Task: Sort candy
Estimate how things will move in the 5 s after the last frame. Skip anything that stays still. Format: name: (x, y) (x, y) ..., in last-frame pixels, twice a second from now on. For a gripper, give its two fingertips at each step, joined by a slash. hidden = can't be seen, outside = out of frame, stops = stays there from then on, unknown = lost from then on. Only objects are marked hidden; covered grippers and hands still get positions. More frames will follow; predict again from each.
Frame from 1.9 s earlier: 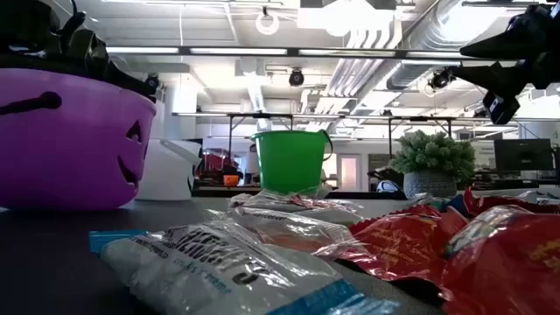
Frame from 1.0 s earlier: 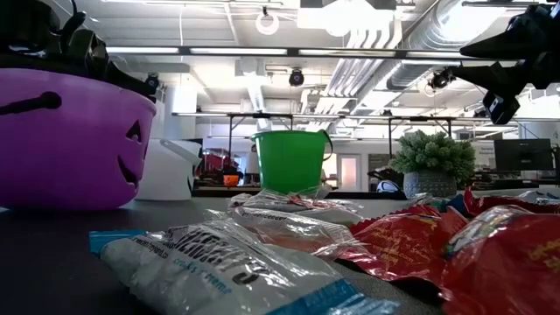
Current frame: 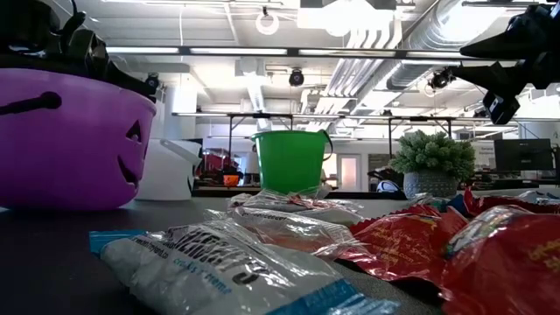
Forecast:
left gripper: (155, 100)/(156, 91) (155, 100)/(156, 91) (155, 100)/(156, 91) (155, 100)/(156, 91) (154, 94)/(157, 89) (155, 91)/(159, 83) (152, 68)/(153, 56) (160, 27)/(160, 16) (200, 0)/(200, 0) (256, 0)/(258, 0) (281, 12)/(285, 0)

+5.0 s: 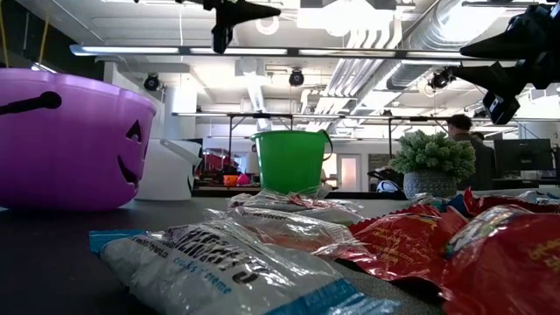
left gripper: (281, 12)/(285, 0) (280, 21)/(285, 1) (278, 29)/(284, 3) (263, 60)/(273, 31) (269, 68)/(283, 44) (283, 122)/(302, 102) (293, 169)/(316, 153) (289, 187)/(312, 176) (290, 195)/(313, 184) (293, 196)/(319, 187) (301, 197)/(322, 188)

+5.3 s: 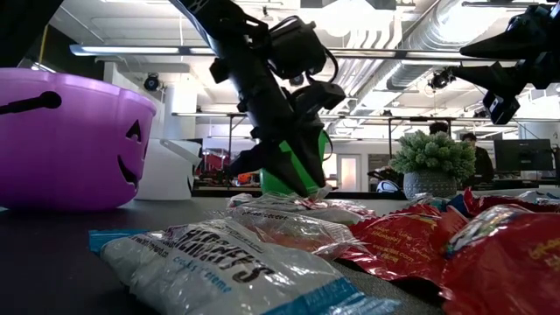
red candy packet: (336, 209) (347, 210) (356, 211) (357, 212) (359, 212) (365, 212) (372, 211) (368, 200) (320, 143) (272, 87) (210, 78)
left gripper: (307, 197)/(323, 187) (316, 208)/(329, 200) (330, 196)/(350, 180) (344, 190)/(363, 172) (360, 200)/(380, 194) (367, 209)/(386, 209) (366, 212)/(378, 211) (356, 204)/(363, 201) (314, 146)/(320, 143) (271, 89)/(276, 86) (209, 79)/(215, 78)

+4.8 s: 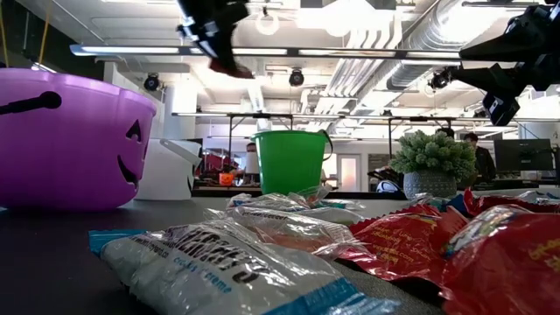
red candy packet: (230, 70) (179, 89) (170, 115) hidden hidden hidden hidden hidden hidden hidden hidden
red candy in clear wrapper: (245, 202) (245, 202) (245, 202) (245, 202) (245, 202) (245, 202) (245, 202) (245, 202) (249, 188) (256, 166) (242, 132)
pink candy in clear wrapper: (270, 199) (270, 199) (270, 199) (270, 199) (270, 199) (270, 199) (270, 199) (270, 199) (274, 197) (281, 194) (280, 197)
left gripper: (229, 71)/(235, 69) (179, 92)/(185, 90) (169, 116)/(174, 114) (188, 120)/(199, 113) (232, 139)/(244, 127) (248, 164)/(262, 151) (243, 182)/(260, 172) (237, 200)/(258, 192) (241, 192)/(260, 187) (252, 168)/(265, 165) (243, 133)/(251, 131)

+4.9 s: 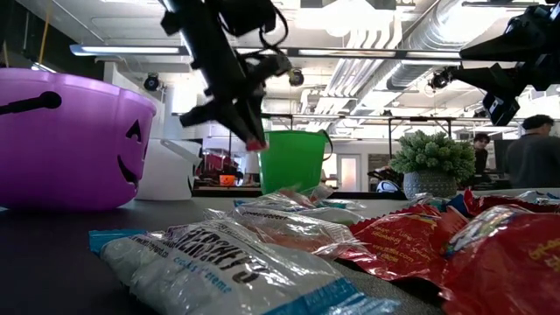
red candy in clear wrapper: (255, 144) (190, 81) (87, 68) hidden hidden hidden hidden hidden hidden hidden hidden
pink candy in clear wrapper: (282, 196) (275, 200) (275, 200) (275, 200) (275, 200) (275, 200) (271, 200) (236, 160) (181, 93) (105, 71) hidden
left gripper: (255, 146)/(264, 144) (191, 82)/(199, 80) (96, 69)/(106, 70) (160, 69)/(179, 59) (227, 133)/(247, 125) (258, 192)/(277, 187) (260, 198)/(272, 195) (232, 162)/(241, 161) (185, 98)/(193, 98) (120, 79)/(128, 79) (171, 72)/(183, 62)

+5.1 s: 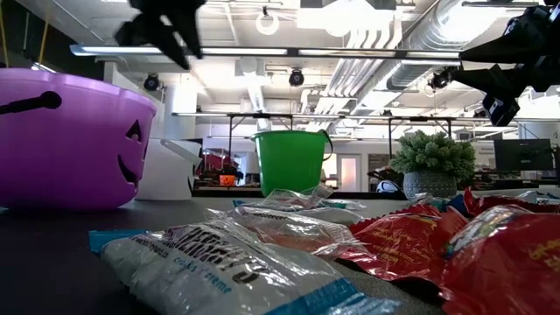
orange candy in clear wrapper: (291, 200) (291, 200) (291, 200) (291, 200) (291, 201) (291, 202) (283, 198) (242, 138) (158, 73) hidden hidden
left gripper: (187, 70)/(200, 59) (250, 128)/(266, 118) (281, 186)/(300, 175) (279, 196)/(298, 187) (280, 203)/(303, 196) (282, 205)/(303, 199) (276, 199)/(287, 195) (236, 139)/(243, 135) (143, 75)/(151, 72) (116, 77)/(129, 71) (177, 66)/(192, 53)

